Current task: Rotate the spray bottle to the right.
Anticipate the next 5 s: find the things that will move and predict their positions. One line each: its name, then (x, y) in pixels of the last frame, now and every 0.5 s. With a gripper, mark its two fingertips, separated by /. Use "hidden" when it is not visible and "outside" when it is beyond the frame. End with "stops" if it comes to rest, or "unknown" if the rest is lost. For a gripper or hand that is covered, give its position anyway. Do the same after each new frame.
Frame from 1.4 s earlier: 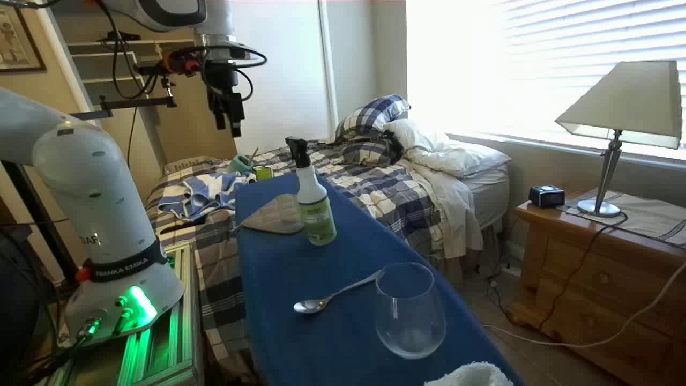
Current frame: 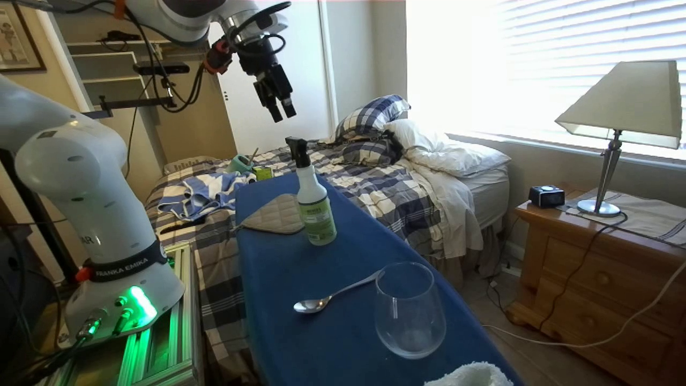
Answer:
gripper: (291, 116)/(280, 121) (299, 114)/(295, 118) (289, 116)/(297, 117) (286, 127)/(298, 123) (281, 142)/(295, 135) (287, 145)/(300, 136) (293, 153)/(301, 147) (296, 153)/(299, 151) (288, 154)/(290, 153) (288, 155)/(286, 153) (285, 155)/(282, 154)

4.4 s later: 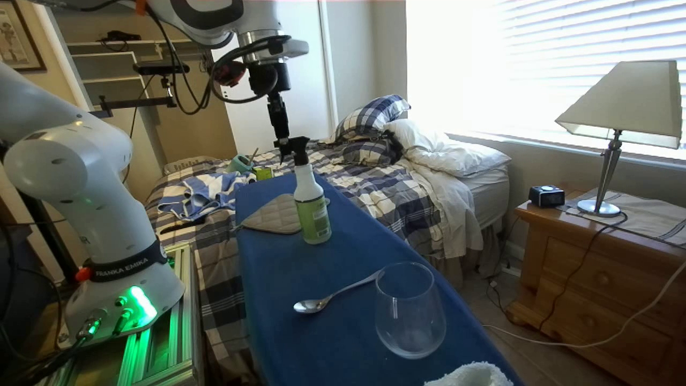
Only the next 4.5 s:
gripper: (287, 154)/(286, 153) (286, 155)/(283, 154) (287, 155)/(281, 155) (286, 155)/(279, 155) (291, 154)/(283, 154) (295, 152)/(287, 153) (299, 150)/(290, 151) (303, 145)/(295, 146) (316, 135)/(291, 138) (329, 111)/(290, 119)

